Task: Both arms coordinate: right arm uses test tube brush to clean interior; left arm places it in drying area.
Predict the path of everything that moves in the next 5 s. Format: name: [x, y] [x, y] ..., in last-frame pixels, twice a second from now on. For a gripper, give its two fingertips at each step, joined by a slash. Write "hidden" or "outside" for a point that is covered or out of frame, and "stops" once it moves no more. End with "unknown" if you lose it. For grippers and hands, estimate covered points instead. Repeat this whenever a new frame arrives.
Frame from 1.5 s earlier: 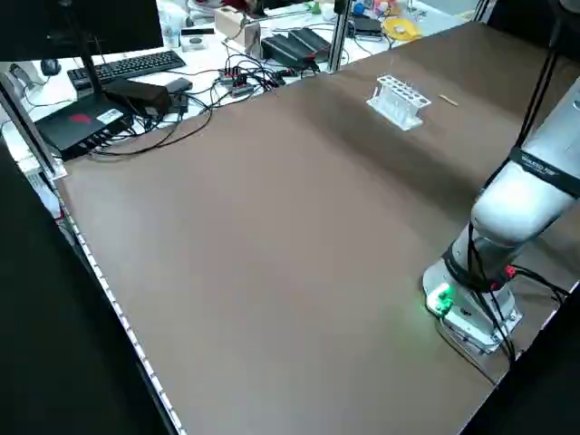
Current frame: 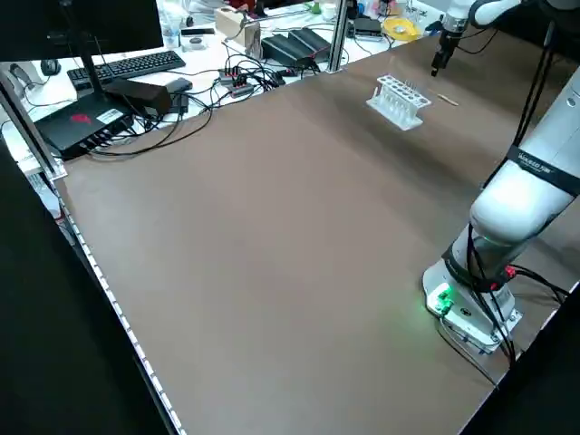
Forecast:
test tube brush: [445, 97] [445, 97] [445, 97] [445, 97] [446, 94] [452, 85] [450, 72] [443, 58] [432, 49] [417, 43] [402, 37]
right gripper: [433, 76]/[441, 70] [429, 83]/[436, 78] [426, 90]/[432, 86] [425, 92]/[429, 90] [427, 90]/[430, 89] [432, 82]/[434, 81] [433, 68]/[436, 67] [432, 50]/[435, 50] [427, 36]/[430, 37] [418, 24]/[420, 26] [409, 12]/[411, 15]

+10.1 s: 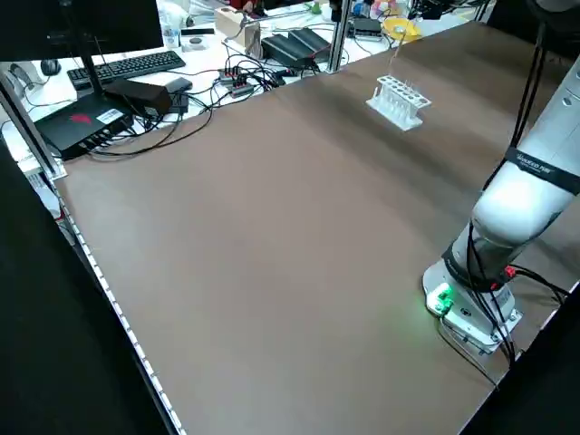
test tube brush: [401, 41] [400, 42] [400, 43] [398, 47] [397, 51] [396, 56] [395, 60] [394, 64] stops
right gripper: [409, 16]/[411, 19] [408, 17]/[410, 20] [407, 18]/[409, 21] [406, 23]/[408, 25] [405, 27]/[407, 30] [404, 32]/[406, 34] [403, 36]/[404, 39] [401, 41]/[403, 43] stops

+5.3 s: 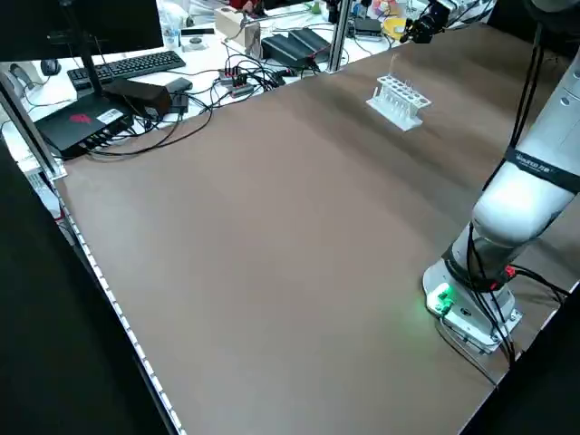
test tube brush: [393, 63] [395, 58] [396, 53] [398, 48] [400, 44] hidden hidden hidden hidden hidden hidden
right gripper: [400, 40]/[401, 43] [401, 35]/[403, 37] [403, 29]/[404, 32] [405, 24]/[407, 27] [407, 22]/[409, 24] outside outside outside outside [436, 42]/[439, 42] [434, 56]/[436, 55]

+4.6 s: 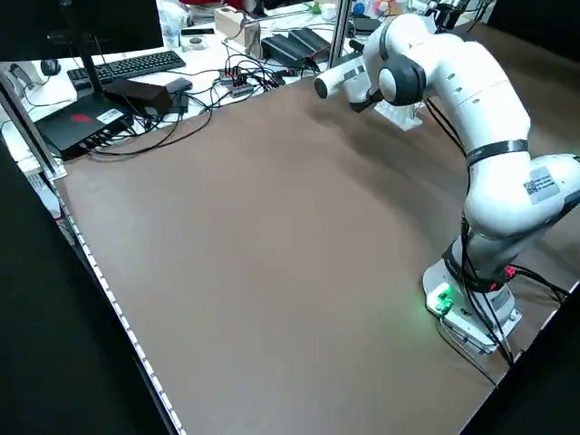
right gripper: [436, 42]/[439, 42] [433, 59]/[436, 59] [430, 76]/[433, 76] [428, 89]/[432, 87] [428, 88]/[436, 83] [436, 61]/[444, 57] outside outside outside outside outside

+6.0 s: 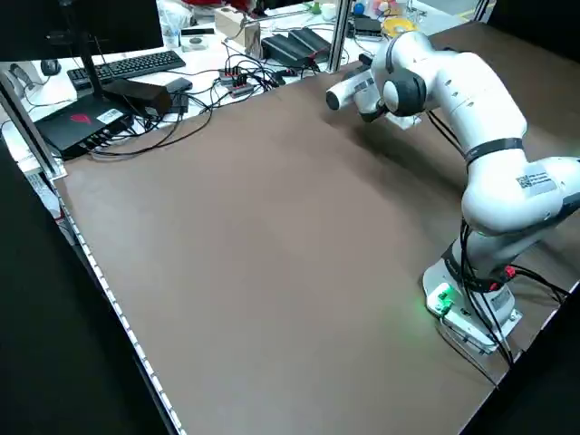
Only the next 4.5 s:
left gripper: [389, 66]/[393, 69] [389, 63]/[393, 65] [389, 59]/[393, 62] [392, 49]/[396, 52] [397, 36]/[402, 39] [402, 27]/[407, 30] [406, 27]/[411, 30] [410, 27]/[415, 30] [413, 30]/[418, 33] [412, 43]/[417, 45]

